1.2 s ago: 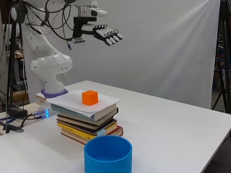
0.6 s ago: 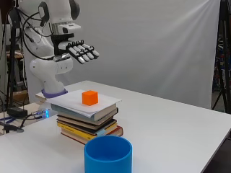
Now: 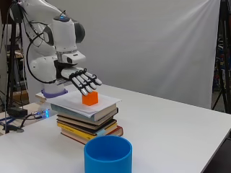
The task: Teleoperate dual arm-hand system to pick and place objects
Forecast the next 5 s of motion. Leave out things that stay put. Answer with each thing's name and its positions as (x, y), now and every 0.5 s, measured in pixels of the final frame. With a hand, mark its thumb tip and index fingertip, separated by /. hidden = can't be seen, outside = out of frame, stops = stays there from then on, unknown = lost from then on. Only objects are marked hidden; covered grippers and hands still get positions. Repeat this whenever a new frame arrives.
orange cube: (90, 98) (90, 98) (91, 96) (98, 72) (107, 44) (110, 54) (114, 77) (117, 115) (116, 146) (115, 161) (114, 162)
five-fingered robot hand: (88, 84)/(101, 84) (93, 86)/(107, 87) (88, 89)/(100, 87) (90, 72)/(101, 65) (100, 46)/(112, 35) (103, 56)/(117, 45) (106, 77)/(122, 69) (109, 112)/(126, 110) (106, 95)/(117, 87) (109, 39)/(116, 21) (130, 33)/(146, 24)

